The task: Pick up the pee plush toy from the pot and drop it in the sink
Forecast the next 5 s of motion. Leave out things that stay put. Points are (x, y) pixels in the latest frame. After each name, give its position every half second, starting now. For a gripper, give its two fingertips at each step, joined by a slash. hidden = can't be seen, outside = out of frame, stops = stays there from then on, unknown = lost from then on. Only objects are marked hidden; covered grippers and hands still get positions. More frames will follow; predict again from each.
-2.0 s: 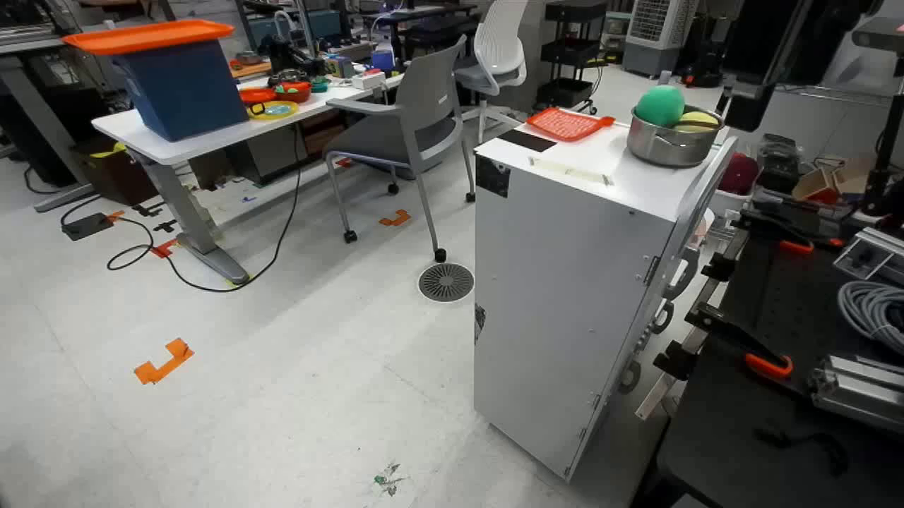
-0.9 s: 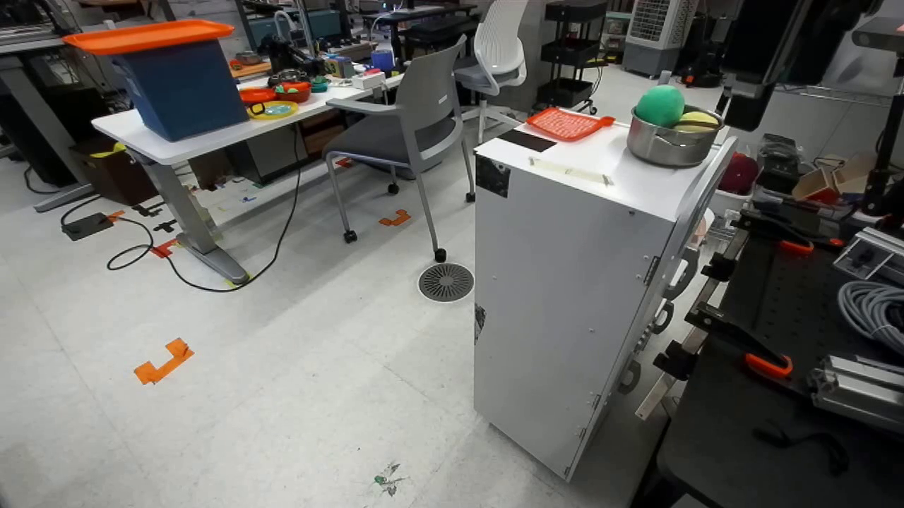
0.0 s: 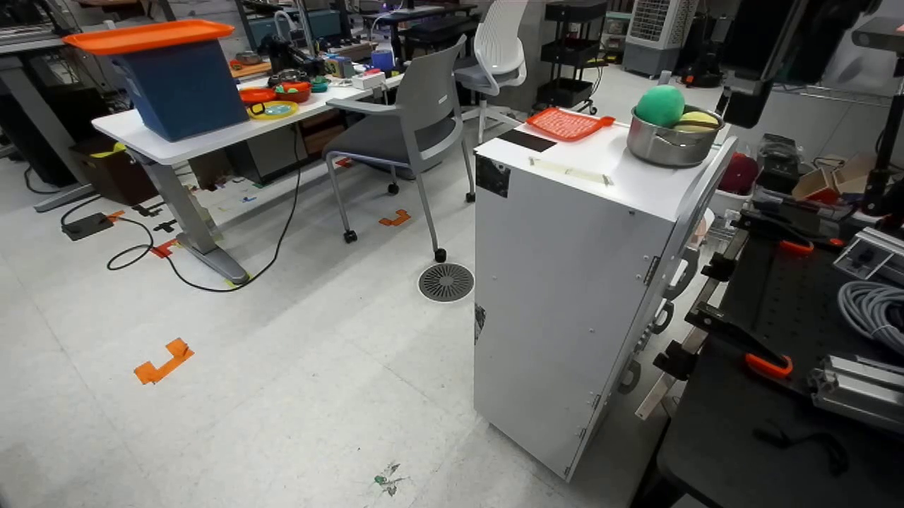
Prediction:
gripper: (798, 79)/(739, 120) (795, 55)/(718, 79) (823, 15)/(735, 41) (783, 31)/(703, 56) (740, 53)/(665, 77) (697, 37)/(634, 56) (689, 43)/(634, 62) (685, 47)/(636, 65) (664, 54)/(639, 61) (677, 31)/(668, 36) (723, 6)/(715, 12)

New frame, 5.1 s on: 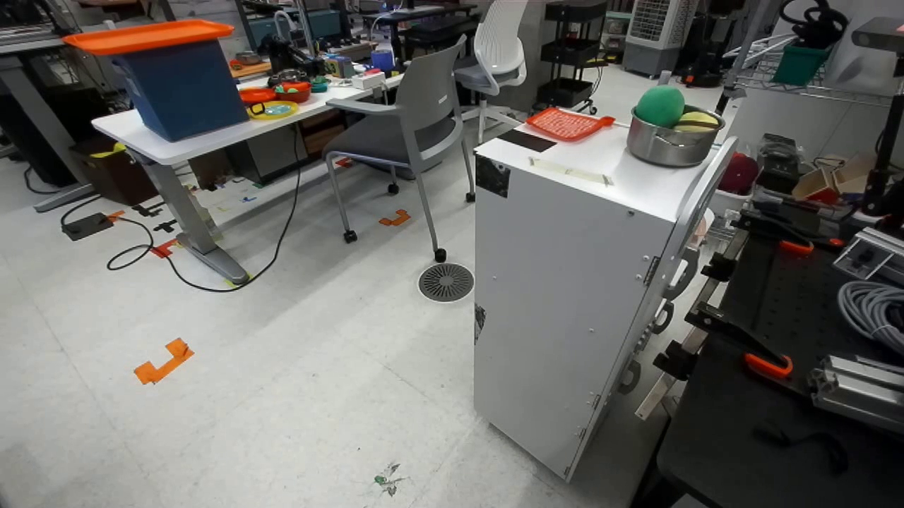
gripper: (731, 9)/(719, 15) (741, 48)/(717, 56) (716, 73)/(689, 87) (704, 84)/(677, 100) (696, 99)/(675, 112) (686, 106)/(680, 109) (685, 104)/(680, 108) (685, 81)/(665, 94) (686, 68)/(659, 84) (677, 85)/(650, 98) (674, 90)/(647, 102)

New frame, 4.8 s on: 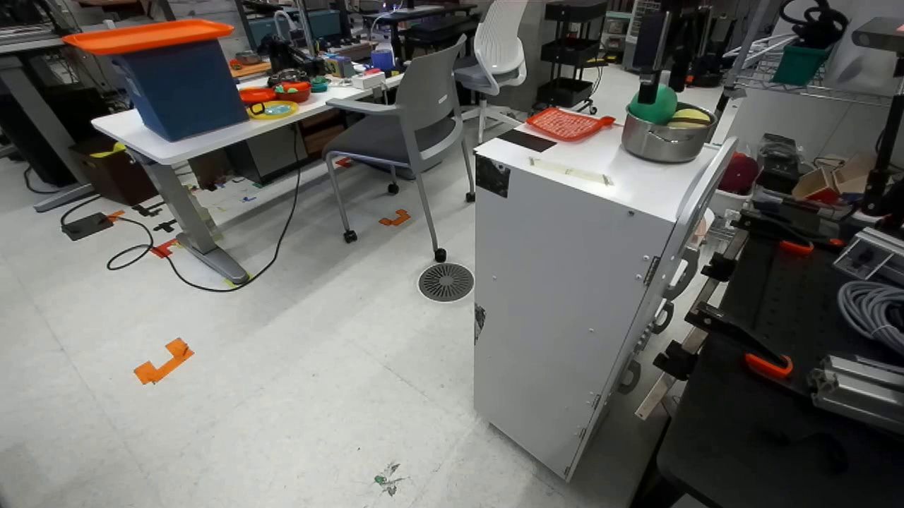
green pea plush toy: (653, 107) (653, 107) (651, 109) (649, 111) (646, 112) (648, 96) (658, 69) (678, 49) (709, 62) (722, 68) (712, 58)
gripper: (674, 92)/(648, 104) (677, 84)/(649, 95) (676, 89)/(648, 100) (661, 109)/(646, 115) (652, 112)/(648, 114) (652, 102)/(648, 104) (664, 63)/(660, 66) (684, 43)/(679, 46) (722, 56)/(715, 58) (734, 71)/(725, 73) (720, 54)/(711, 55)

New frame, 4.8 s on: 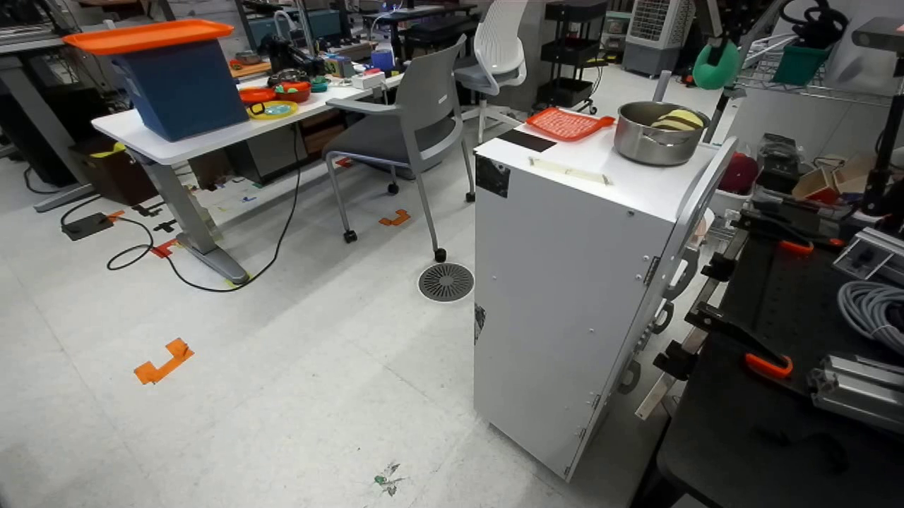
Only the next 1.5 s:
gripper: (725, 63)/(716, 65) (720, 43)/(702, 45) (733, 32)/(687, 35) (732, 30)/(682, 33)

